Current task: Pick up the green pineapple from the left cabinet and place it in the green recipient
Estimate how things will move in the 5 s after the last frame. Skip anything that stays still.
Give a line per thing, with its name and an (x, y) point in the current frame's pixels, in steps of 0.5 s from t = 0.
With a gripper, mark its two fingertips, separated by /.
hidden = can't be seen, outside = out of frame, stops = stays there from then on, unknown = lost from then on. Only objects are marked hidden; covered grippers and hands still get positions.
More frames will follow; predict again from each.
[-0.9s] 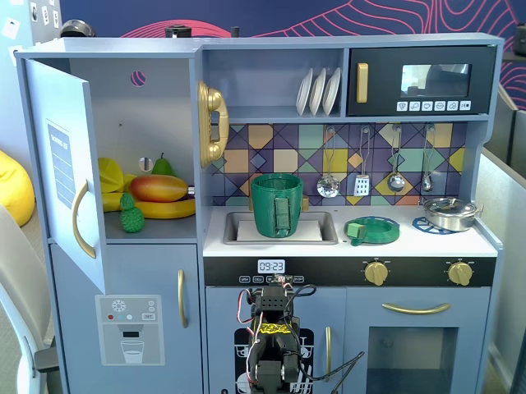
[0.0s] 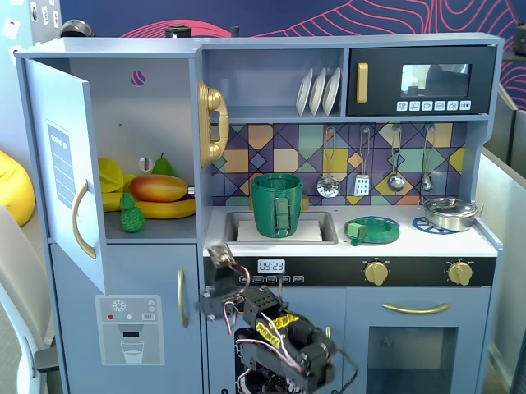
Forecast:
green toy pineapple: (131, 214) (131, 214) (131, 214) (131, 214) (131, 214) (134, 213) (142, 212) (166, 202) (224, 189) hidden hidden
gripper: (203, 297)/(203, 297) (166, 229)/(169, 259) (159, 211)/(164, 245) (150, 202)/(155, 234) (139, 196)/(145, 227) (135, 197)/(141, 225) (135, 198)/(137, 205) (159, 187)/(163, 194) (225, 179)/(228, 187) (277, 147)/(278, 154) (283, 147)/(284, 176)

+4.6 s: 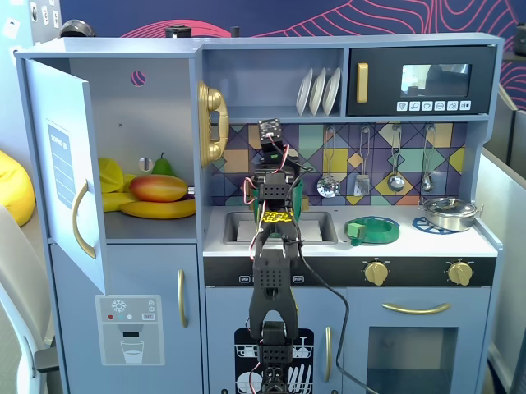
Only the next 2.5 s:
gripper: (280, 146)/(282, 154) (283, 147)/(284, 179) (282, 180)/(283, 214) (283, 289)/(283, 322) (281, 355)/(280, 372) (281, 354)/(281, 355)

